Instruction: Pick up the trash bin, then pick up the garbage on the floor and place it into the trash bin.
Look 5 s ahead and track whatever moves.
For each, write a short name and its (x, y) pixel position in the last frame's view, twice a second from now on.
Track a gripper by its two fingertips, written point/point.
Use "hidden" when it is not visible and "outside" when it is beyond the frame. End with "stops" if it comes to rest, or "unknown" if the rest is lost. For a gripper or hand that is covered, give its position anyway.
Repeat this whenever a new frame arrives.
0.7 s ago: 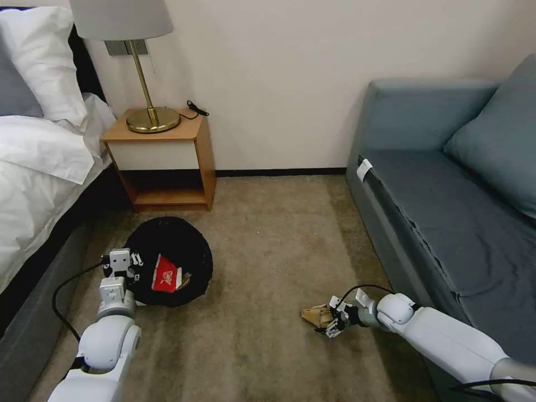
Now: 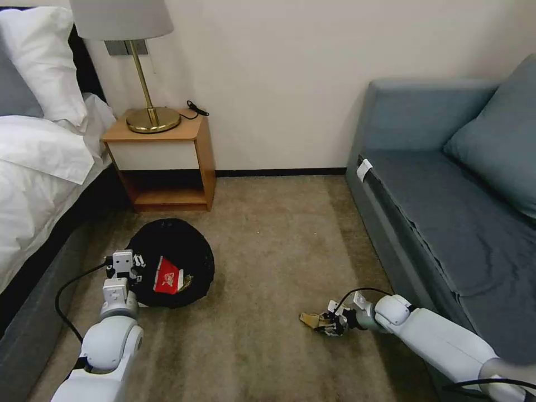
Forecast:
trash bin with black liner: (170, 264) (169, 264) (171, 264) (177, 263) (183, 263) (185, 262) (177, 265) (172, 270) (171, 273) stops
crumpled brown paper: (319, 321) (314, 312) (293, 298) (248, 278) (202, 257) (188, 263) (190, 273) (188, 269) stops
red carton: (168, 276) (167, 276) (169, 276) (176, 276) (182, 276) (182, 274) (179, 274) (178, 275) (177, 278) (177, 279) hidden
robot's left gripper: (132, 246)/(134, 246) (129, 246)/(131, 245) (134, 247)/(136, 247) (144, 243)/(146, 243) (149, 243)/(151, 243) (150, 242)/(152, 242) (133, 248)/(135, 248) (135, 271)/(137, 269) (115, 275)/(135, 265) (101, 237)/(144, 235) (157, 205)/(193, 208)
robot's right gripper: (322, 318)/(318, 330) (318, 323)/(318, 323) (272, 270)/(272, 270) (199, 242)/(199, 242) (187, 248)/(187, 248) (185, 243)/(177, 257) (234, 203)/(217, 225) (259, 200)/(241, 221) (255, 192)/(233, 210) (289, 192)/(265, 194) (306, 205)/(283, 199)

